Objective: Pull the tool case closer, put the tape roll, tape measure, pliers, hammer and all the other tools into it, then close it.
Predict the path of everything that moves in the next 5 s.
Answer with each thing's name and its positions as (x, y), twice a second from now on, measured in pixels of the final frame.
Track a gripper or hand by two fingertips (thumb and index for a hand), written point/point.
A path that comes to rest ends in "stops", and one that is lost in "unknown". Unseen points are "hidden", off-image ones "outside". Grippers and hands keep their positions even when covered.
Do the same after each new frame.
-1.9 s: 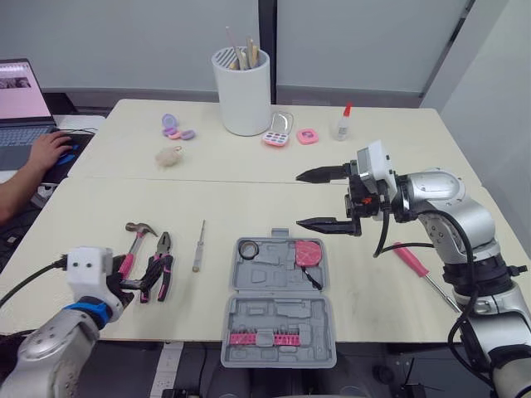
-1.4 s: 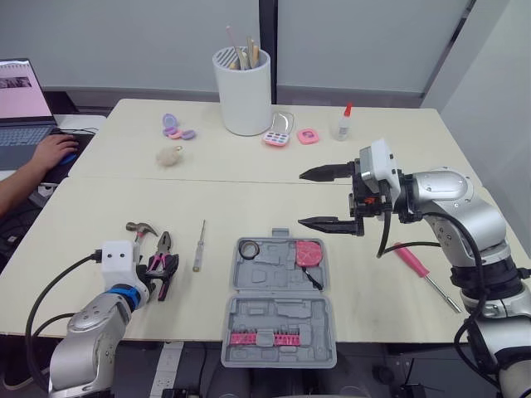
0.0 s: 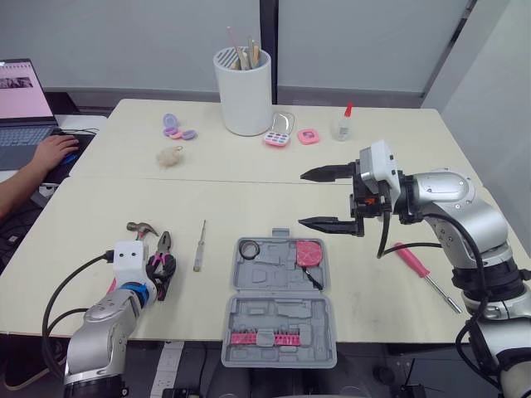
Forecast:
pink and black pliers: (159, 267) (152, 262) (189, 252) (225, 249) (250, 250) (259, 248) (263, 245) (264, 245) (269, 247) (268, 262) (275, 270)
left gripper: (153, 258)/(171, 258) (145, 251)/(165, 258) (191, 239)/(198, 260) (230, 236)/(230, 261) (254, 238)/(254, 262) (264, 237)/(263, 261) (268, 234)/(266, 258) (269, 233)/(267, 262) (243, 223)/(243, 268) (207, 235)/(208, 285) (197, 243)/(198, 294)
right gripper: (300, 177)/(299, 221) (309, 188)/(308, 230) (313, 206)/(314, 249) (311, 218)/(311, 260) (292, 225)/(291, 266) (277, 230)/(277, 263) (272, 234)/(272, 253) (271, 235)/(271, 251) (283, 239)/(283, 253) (286, 256)/(285, 268) (291, 265)/(291, 276)

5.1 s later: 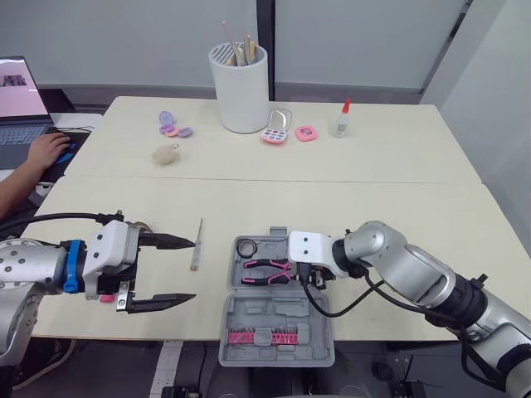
pink and black pliers: (277, 271) (273, 272) (268, 273) stops
left gripper: (197, 245)/(197, 295) (196, 252)/(195, 303) (196, 253)/(194, 304) (195, 252)/(194, 303) (197, 250)/(196, 300) (198, 251)/(196, 301) (199, 253)/(198, 302) (171, 251)/(174, 296) (99, 244)/(115, 278) (51, 239)/(74, 264) (95, 247)/(111, 267)
right gripper: (293, 266)/(293, 277) (289, 268)/(289, 278) (284, 269)/(284, 279) (280, 267)/(280, 281) (268, 259)/(269, 282) (272, 268)/(272, 273) (270, 270)/(270, 275) (304, 260)/(302, 269) (387, 233)/(379, 255) (449, 215)/(437, 245) (425, 227)/(417, 253)

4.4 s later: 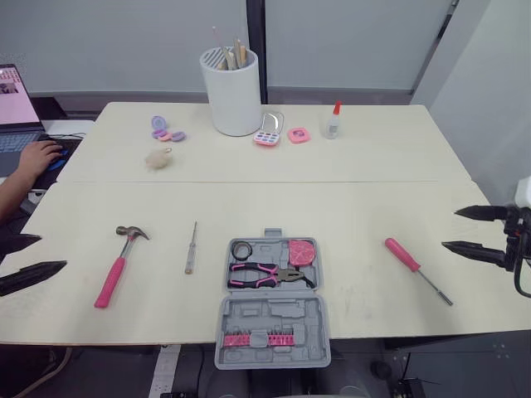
pink and black pliers: (265, 274) (265, 274) (265, 274) (265, 274) (265, 274) (265, 274) (268, 270) (269, 252) (270, 244) stops
grey tool case: (273, 303) (273, 303) (273, 303) (273, 303) (273, 303) (273, 303) (275, 297) (276, 277) (278, 266) stops
left gripper: (42, 238)/(67, 263) (86, 246)/(104, 267) (129, 253)/(140, 270) (165, 264)/(171, 277) (195, 276)/(199, 284) (225, 289)/(227, 292) (234, 285)/(235, 288) (237, 265)/(238, 268) (239, 257)/(240, 259) stops
right gripper: (454, 212)/(441, 243) (430, 224)/(421, 252) (406, 236)/(401, 260) (380, 252)/(377, 270) (352, 269)/(351, 280) (324, 286)/(324, 291) (318, 285)/(318, 288) (317, 267)/(317, 270) (317, 256)/(317, 259) stops

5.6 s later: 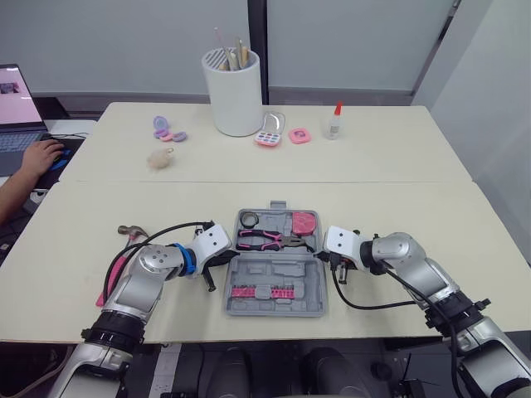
left gripper: (239, 253)/(240, 255) (222, 245)/(224, 248) (115, 224)/(133, 240) (62, 221)/(88, 241) (44, 230)/(74, 247) (37, 246)/(69, 261) (71, 295)/(106, 308) (114, 285)/(151, 294) (159, 260)/(199, 264) (178, 247)/(217, 249) (186, 245)/(205, 245)
right gripper: (315, 254)/(315, 256) (333, 243)/(332, 246) (412, 210)/(398, 232) (444, 198)/(426, 226) (445, 200)/(428, 226) (424, 196)/(409, 224) (313, 170)/(311, 212) (295, 168)/(292, 212) (300, 172)/(294, 215) (305, 174)/(298, 214) (308, 173)/(300, 213)

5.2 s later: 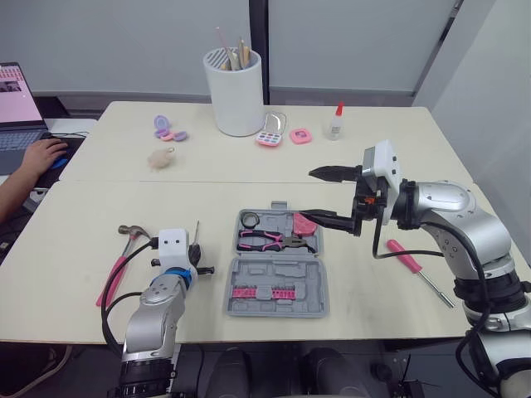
thin clear tester screwdriver: (193, 250) (196, 241) (244, 250) (267, 260) stops
left gripper: (192, 245)/(197, 245) (193, 240)/(200, 242) (236, 249)/(240, 257) (265, 257)/(266, 264) (265, 261)/(266, 267) (268, 259)/(269, 270) (271, 256)/(271, 272) (272, 255)/(272, 271) (267, 256)/(267, 260) (268, 260)/(268, 263) (225, 241)/(230, 252)
right gripper: (308, 173)/(300, 213) (314, 181)/(306, 220) (312, 195)/(309, 237) (316, 208)/(314, 253) (319, 211)/(315, 255) (319, 210)/(316, 254) (320, 210)/(316, 253) (321, 210)/(317, 252) (321, 209)/(317, 251) (323, 209)/(318, 251) (348, 201)/(340, 240)

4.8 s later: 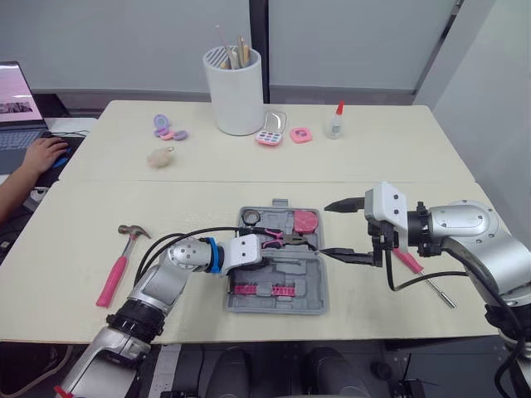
pink-handled hammer: (119, 265) (119, 265) (119, 265) (119, 265) (118, 266) (112, 271) (115, 268) (117, 266) (119, 265) (117, 264) (105, 260)
left gripper: (266, 260)/(266, 264) (163, 212)/(176, 234) (81, 223)/(103, 239) (15, 232)/(44, 244) (19, 238)/(48, 250) (39, 262)/(72, 271) (64, 255)/(98, 261) (89, 249)/(123, 251) (111, 243)/(144, 242) (119, 239)/(141, 240) (119, 233)/(130, 236)
right gripper: (324, 209)/(319, 250) (384, 189)/(373, 225) (421, 196)/(406, 227) (451, 201)/(433, 229) (433, 201)/(417, 230) (356, 187)/(348, 223) (338, 184)/(331, 222) (320, 180)/(314, 221) (306, 177)/(301, 221) (309, 178)/(305, 222) (314, 183)/(309, 227)
human hand: (37, 143)/(62, 138) (37, 143)/(61, 139) (36, 143)/(60, 139) (36, 143)/(58, 139) (32, 145)/(54, 140) (23, 149)/(45, 145) (27, 146)/(48, 142) (31, 144)/(52, 140) stops

